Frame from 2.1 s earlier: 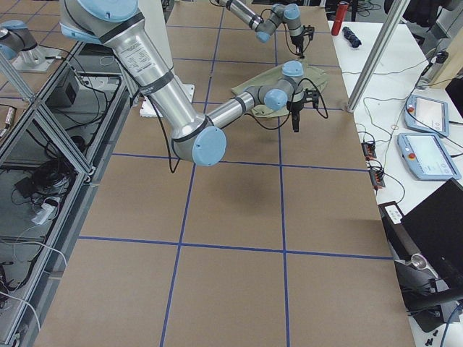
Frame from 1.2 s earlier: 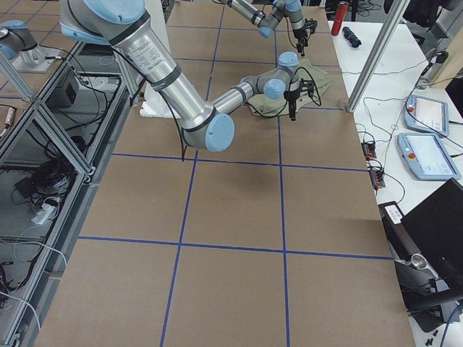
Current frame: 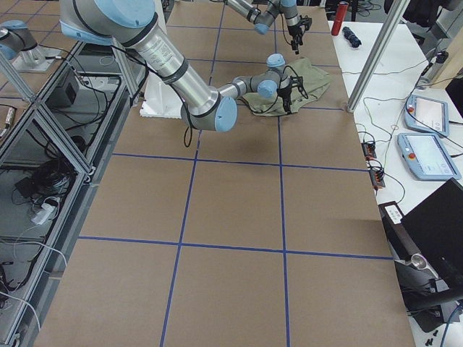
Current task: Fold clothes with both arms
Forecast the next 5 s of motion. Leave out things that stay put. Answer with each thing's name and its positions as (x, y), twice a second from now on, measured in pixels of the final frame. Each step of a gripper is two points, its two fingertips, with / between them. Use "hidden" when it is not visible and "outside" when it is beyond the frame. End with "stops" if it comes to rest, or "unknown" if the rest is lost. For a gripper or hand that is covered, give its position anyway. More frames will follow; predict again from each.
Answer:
olive green shirt: (284, 87) (284, 87) (282, 89) (278, 95) (274, 101) (272, 104) (270, 106) stops
robot's right gripper: (290, 105)/(290, 113) (290, 107)/(289, 114) (290, 110)/(290, 110) (283, 110)/(283, 110) (260, 115)/(260, 115) (243, 119)/(243, 120) (242, 114)/(242, 123) (241, 102)/(242, 112) (231, 105)/(235, 114) (224, 109)/(228, 116) (222, 112)/(225, 117)

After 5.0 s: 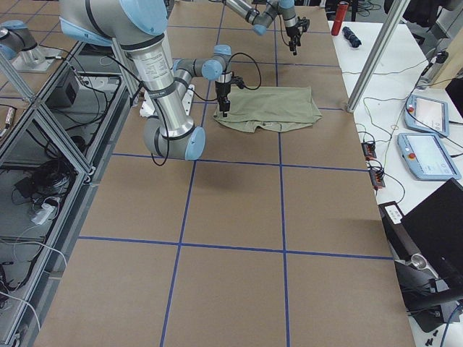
robot's right gripper: (222, 111)/(225, 117) (223, 116)/(224, 116) (221, 120)/(221, 120) (211, 124)/(211, 126) (222, 112)/(223, 121) (251, 103)/(254, 112) (262, 112)/(266, 122) (262, 118)/(266, 127) (264, 128)/(269, 136) (270, 140)/(277, 148) (274, 124)/(278, 135)

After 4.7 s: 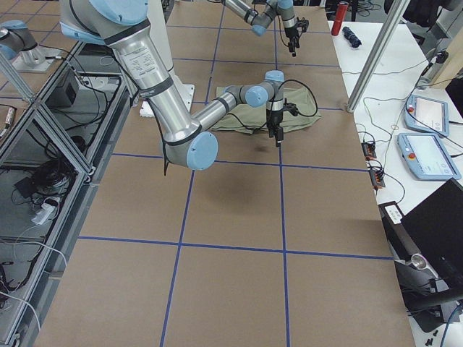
robot's left gripper: (297, 50)/(294, 57) (285, 56)/(284, 61) (272, 57)/(271, 60) (271, 58)/(270, 61) (271, 58)/(269, 61) (270, 58)/(269, 61) (267, 61)/(266, 63) (248, 66)/(248, 68) (221, 74)/(222, 76) (214, 82)/(216, 87) (216, 85)/(217, 89)
robot's right gripper: (272, 135)/(278, 145) (274, 118)/(277, 130) (280, 113)/(282, 124) (284, 119)/(288, 129) (285, 123)/(290, 132) (289, 135)/(296, 143) (285, 125)/(290, 135) (254, 109)/(254, 124) (226, 108)/(223, 124) (222, 110)/(219, 125) (222, 111)/(218, 126)

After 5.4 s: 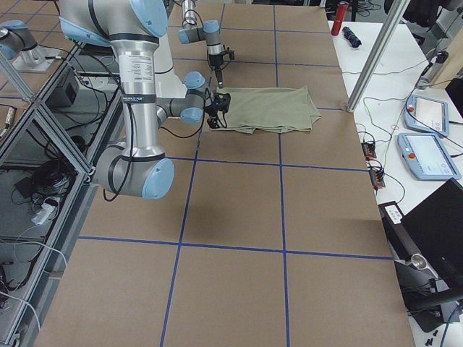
robot's right gripper: (222, 112)/(219, 127) (222, 112)/(219, 127) (222, 112)/(219, 127) (222, 112)/(219, 127) (222, 112)/(219, 127) (222, 112)/(218, 127) (225, 111)/(214, 123) stops

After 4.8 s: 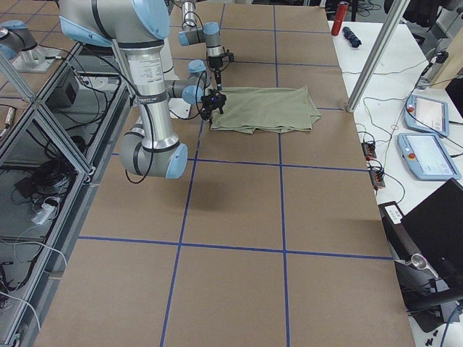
olive green shirt: (265, 110) (265, 110) (266, 110) (267, 109) (262, 107) (255, 106) (256, 106) (259, 106) stops
robot's left gripper: (220, 91)/(220, 91) (220, 91)/(220, 91) (220, 91)/(220, 91) (216, 87)/(216, 87) (208, 67)/(208, 67) (217, 62)/(217, 62) (242, 71)/(242, 71) (253, 72)/(253, 72) (260, 78)/(260, 79) (268, 79)/(268, 79) (269, 80)/(269, 82)
robot's right gripper: (222, 114)/(211, 123) (221, 115)/(213, 121) (218, 117)/(218, 117) (220, 107)/(220, 107) (214, 88)/(213, 89) (217, 85)/(216, 86) (240, 93)/(240, 94) (257, 97)/(256, 97) (270, 103)/(269, 104) (275, 106)/(275, 106) (276, 108)/(275, 110)

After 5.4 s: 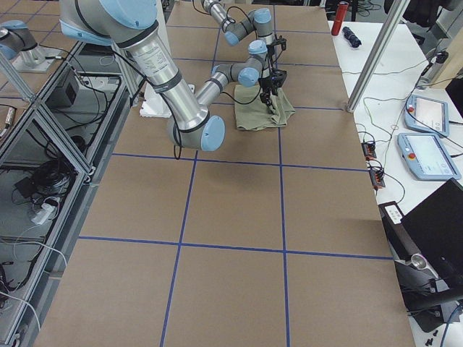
robot's left gripper: (271, 75)/(271, 80) (274, 70)/(273, 76) (274, 70)/(273, 76) (274, 70)/(273, 76) (274, 70)/(272, 76) (265, 78)/(264, 85) (261, 82)/(260, 90) (268, 82)/(268, 91) (287, 76)/(289, 85) (291, 72)/(293, 81) (286, 67)/(286, 75)
robot's right gripper: (275, 98)/(270, 107) (262, 93)/(259, 105) (266, 101)/(266, 112) (280, 109)/(281, 119) (304, 116)/(305, 125) (310, 108)/(311, 119) (309, 107)/(310, 119) (308, 109)/(310, 120) (308, 110)/(310, 121) (307, 112)/(308, 124) (307, 117)/(309, 130)

